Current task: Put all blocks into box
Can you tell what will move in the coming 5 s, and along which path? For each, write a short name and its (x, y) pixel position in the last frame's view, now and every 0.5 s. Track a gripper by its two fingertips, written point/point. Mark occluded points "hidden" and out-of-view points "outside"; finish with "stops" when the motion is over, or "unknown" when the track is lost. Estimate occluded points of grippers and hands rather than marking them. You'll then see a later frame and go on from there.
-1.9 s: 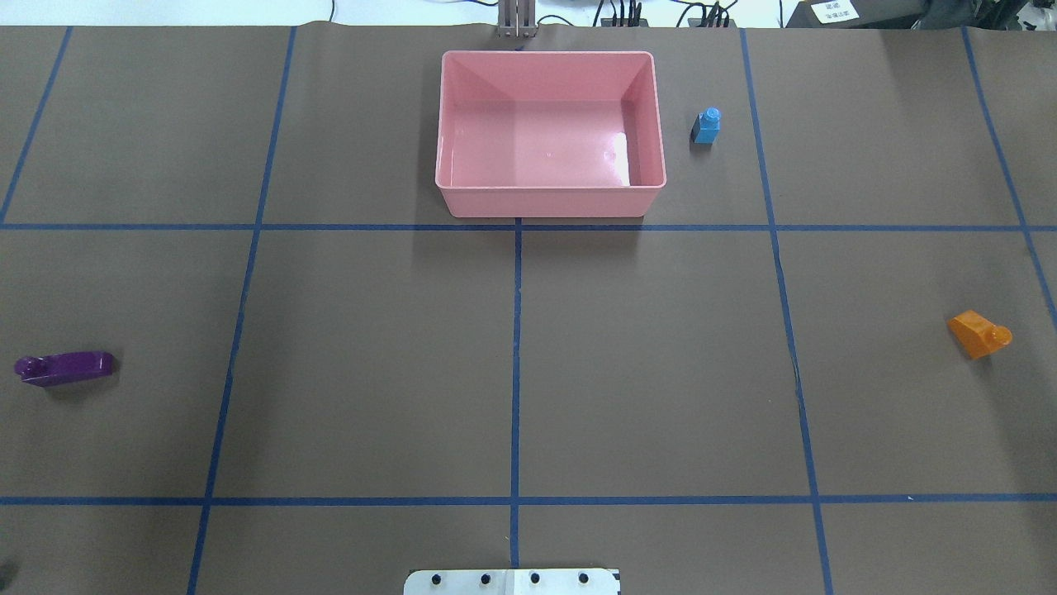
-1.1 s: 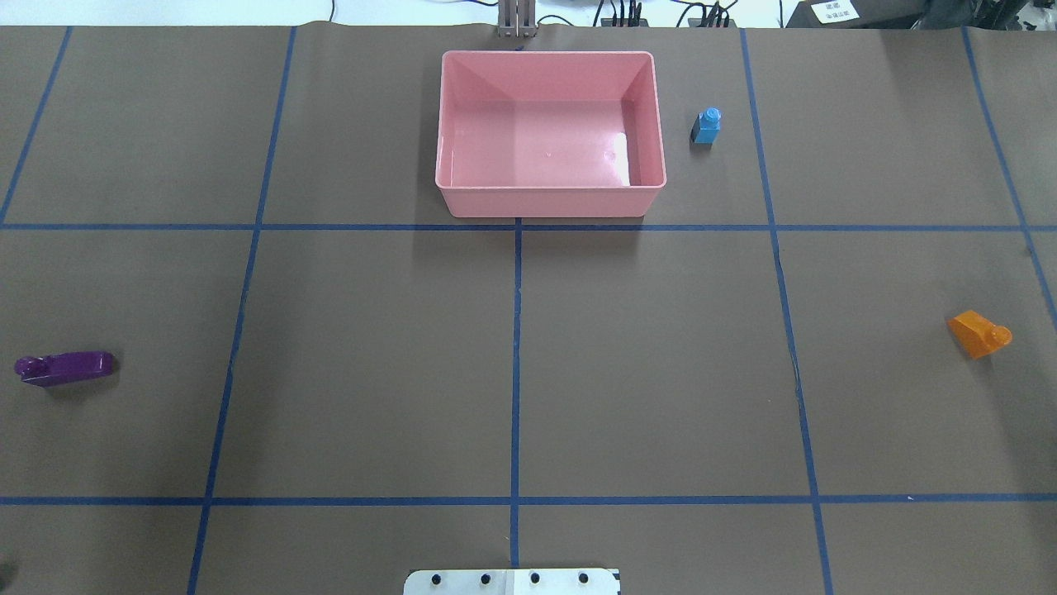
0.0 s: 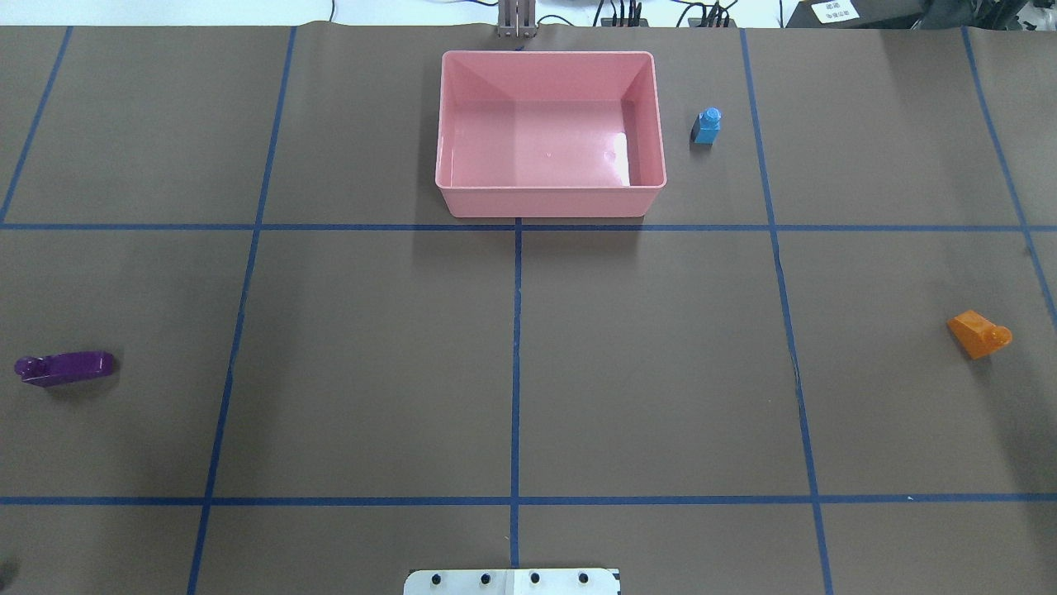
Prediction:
long blue block: hidden hidden hidden hidden hidden (5, 569) (83, 461) (198, 324) (289, 238) (433, 130) (478, 124)
robot's left gripper: outside outside outside outside outside outside (76, 467)/(88, 487) (202, 311)/(219, 327) (323, 207)/(345, 217) (439, 116)/(462, 120) (482, 77)/(505, 79)
robot's right gripper: outside (1045, 297)/outside (1033, 299)/outside (1031, 299)/outside (1029, 302)/outside (1017, 291)/outside (979, 259)/(1034, 260) (945, 283)/(996, 277) (951, 317)/(1000, 301) (959, 331)/(1003, 317) (967, 343)/(994, 334)

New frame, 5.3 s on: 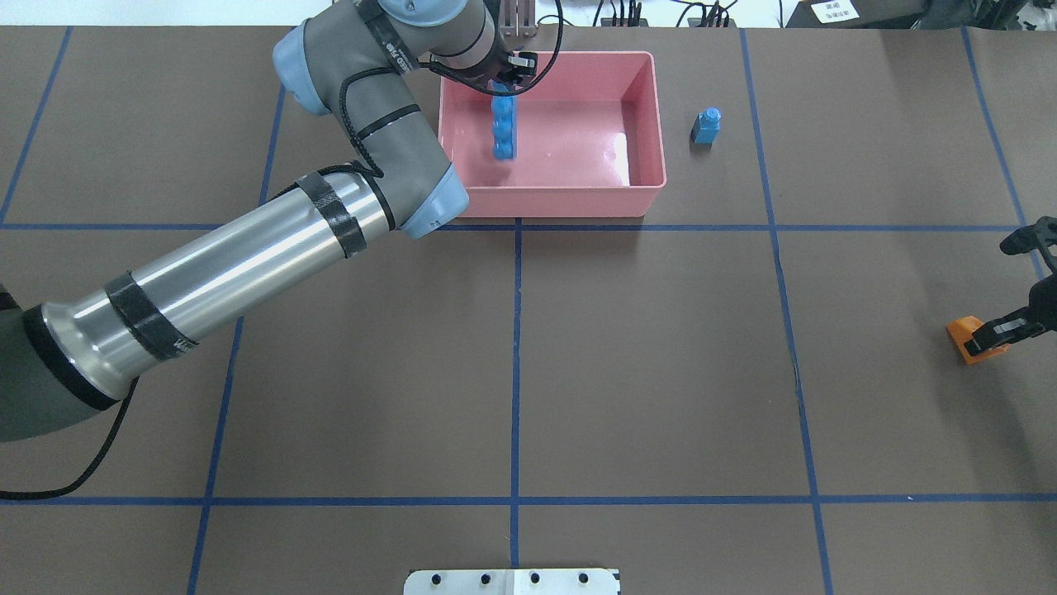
long blue block: (504, 121) (517, 129) stops
orange block: (976, 339) (894, 240) (789, 145) (640, 69) (566, 76) (591, 129) stops
purple block: hidden hidden (66, 367) hidden (66, 367) (66, 367) (66, 369) (78, 363) (163, 287) (276, 202) (368, 136)
robot's left gripper: (485, 79)/(510, 81) (439, 80)/(499, 85) (313, 156)/(367, 177) (181, 224)/(226, 266) (60, 288)/(89, 344) (39, 335)/(56, 394) (49, 349)/(63, 406) (66, 372)/(71, 394) (156, 284)/(167, 304) (280, 185)/(298, 202) (355, 135)/(376, 148)
robot's right gripper: (968, 348)/(986, 342) (920, 287)/(939, 284) (773, 145)/(794, 150) (623, 64)/(643, 75) (558, 73)/(579, 87) (535, 58)/(584, 94) (557, 24)/(609, 61) (630, 28)/(683, 58) (696, 80)/(750, 98) (698, 113)/(749, 127) (684, 111)/(735, 125)

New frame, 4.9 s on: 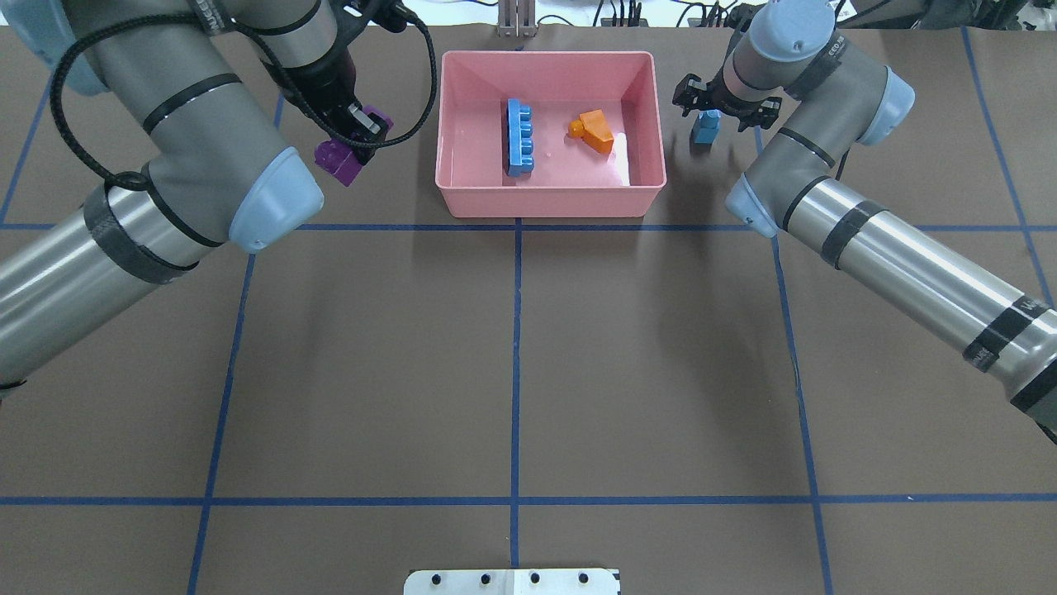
purple block: (352, 144) (410, 119) (469, 104) (476, 127) (484, 150) stops
small blue block: (707, 126) (707, 125) (705, 124) (677, 79) (649, 35) (579, 103) stops
robot's left gripper: (342, 143)/(362, 158) (404, 107)/(426, 118) (461, 95)/(482, 103) (462, 91)/(513, 107) (455, 92)/(514, 107) (407, 98)/(466, 112) (301, 138)/(360, 154) (166, 197)/(227, 218) (85, 227)/(150, 250) (57, 240)/(125, 258) (32, 246)/(102, 263)
robot's right gripper: (687, 111)/(738, 125) (682, 115)/(730, 128) (694, 118)/(713, 123) (699, 68)/(719, 73) (638, 33)/(659, 42) (595, 66)/(647, 88) (687, 102)/(743, 125) (868, 195)/(927, 205) outside outside outside

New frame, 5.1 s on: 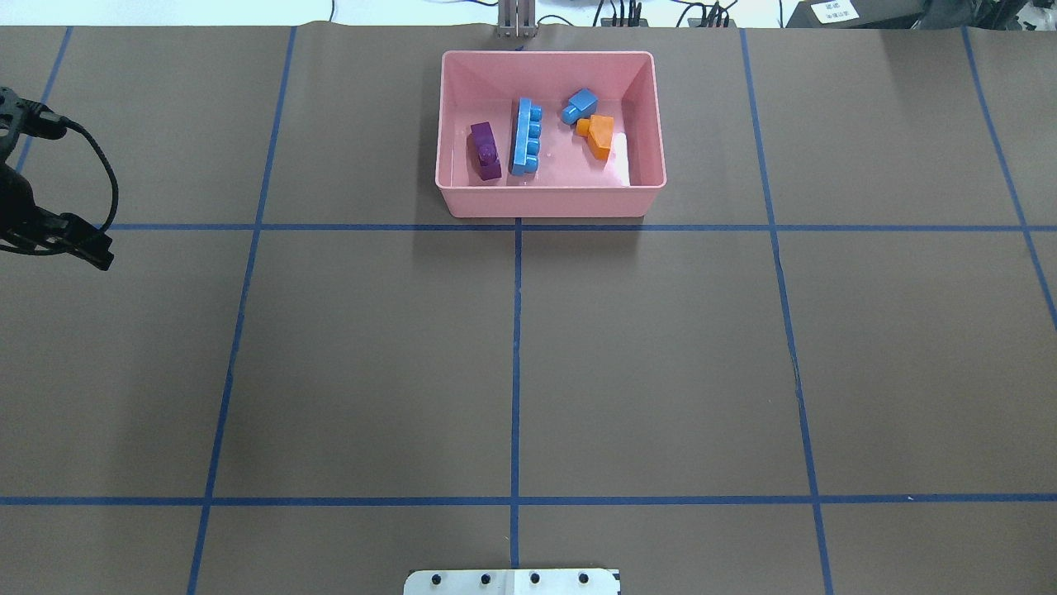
green block: hidden hidden hidden hidden (854, 157) (706, 123) (573, 118) (555, 149) stops
robot's left gripper: (30, 246)/(100, 263) (31, 244)/(101, 261) (31, 243)/(102, 260) (30, 242)/(101, 260) (29, 243)/(100, 261) (28, 243)/(99, 261) (28, 244)/(99, 261) (16, 245)/(87, 263) outside/(26, 265) outside outside
robot's right gripper: outside outside outside outside (912, 179)/(934, 181) (658, 112)/(681, 117) (551, 115)/(587, 122) (601, 123)/(660, 139) (775, 152)/(839, 166) (996, 218)/outside outside

